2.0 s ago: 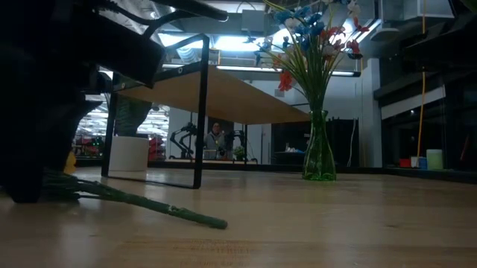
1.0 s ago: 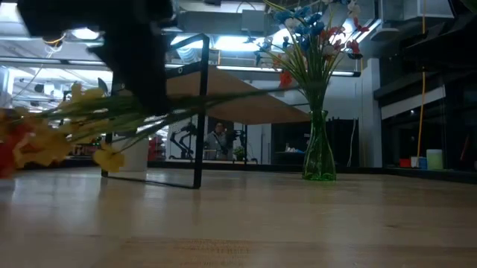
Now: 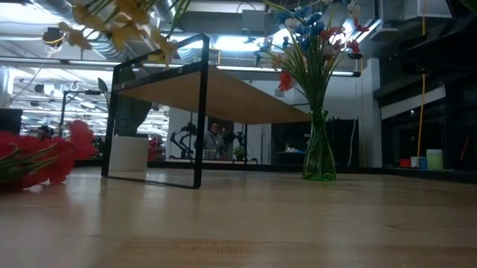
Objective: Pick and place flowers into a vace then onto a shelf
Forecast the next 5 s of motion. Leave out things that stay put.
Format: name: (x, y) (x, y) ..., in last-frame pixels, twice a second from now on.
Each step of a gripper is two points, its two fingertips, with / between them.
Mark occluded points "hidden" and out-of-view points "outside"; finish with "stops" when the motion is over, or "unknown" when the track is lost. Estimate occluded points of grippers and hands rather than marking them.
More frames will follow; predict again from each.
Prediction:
yellow flower bouquet: (123, 24) (153, 10) (186, 4) hidden hidden hidden hidden hidden hidden hidden hidden
robot's right gripper: (401, 49)/(399, 49) (399, 28)/(397, 29) outside outside outside outside outside outside outside outside outside

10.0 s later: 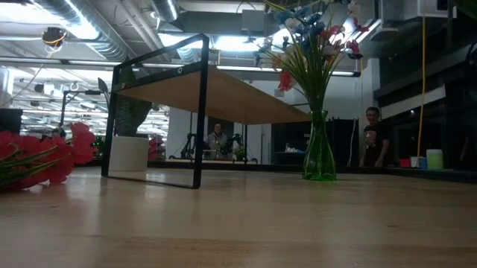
clear square glass vase: hidden hidden hidden hidden hidden hidden hidden hidden hidden (472, 164) (462, 161)
purple flower bouquet: hidden hidden hidden hidden hidden hidden (462, 9) (459, 12) (456, 15) (451, 20) (445, 29)

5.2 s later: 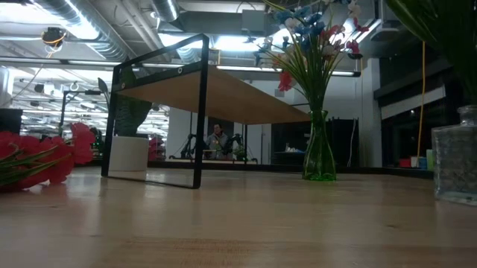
clear square glass vase: (456, 159) (456, 159) (459, 161) (462, 162) (462, 162) (463, 163) (464, 164) (460, 160) (451, 159) (442, 159) (437, 159)
purple flower bouquet: (443, 33) (438, 36) (443, 33) (446, 34) (444, 34) (442, 34) (440, 34) (430, 35) (417, 38) (405, 40) (399, 41)
robot's right gripper: outside/(473, 68) outside/(475, 61) outside outside outside outside outside outside/(468, 66) outside/(451, 70) (472, 55)/(414, 72) (475, 99)/(424, 107)

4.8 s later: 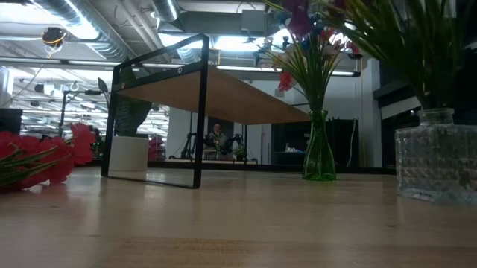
clear square glass vase: (437, 159) (438, 159) (443, 159) (449, 159) (454, 159) (457, 159) (454, 160) stops
purple flower bouquet: (399, 41) (399, 41) (405, 42) (411, 43) (416, 43) (418, 43) (414, 45) stops
robot's right gripper: (476, 89)/(422, 101) (467, 110)/(423, 118) outside/(435, 119) outside/(454, 120) outside/(454, 112) outside/(468, 103) outside/(461, 72) outside/(464, 60) outside/(468, 53) outside outside

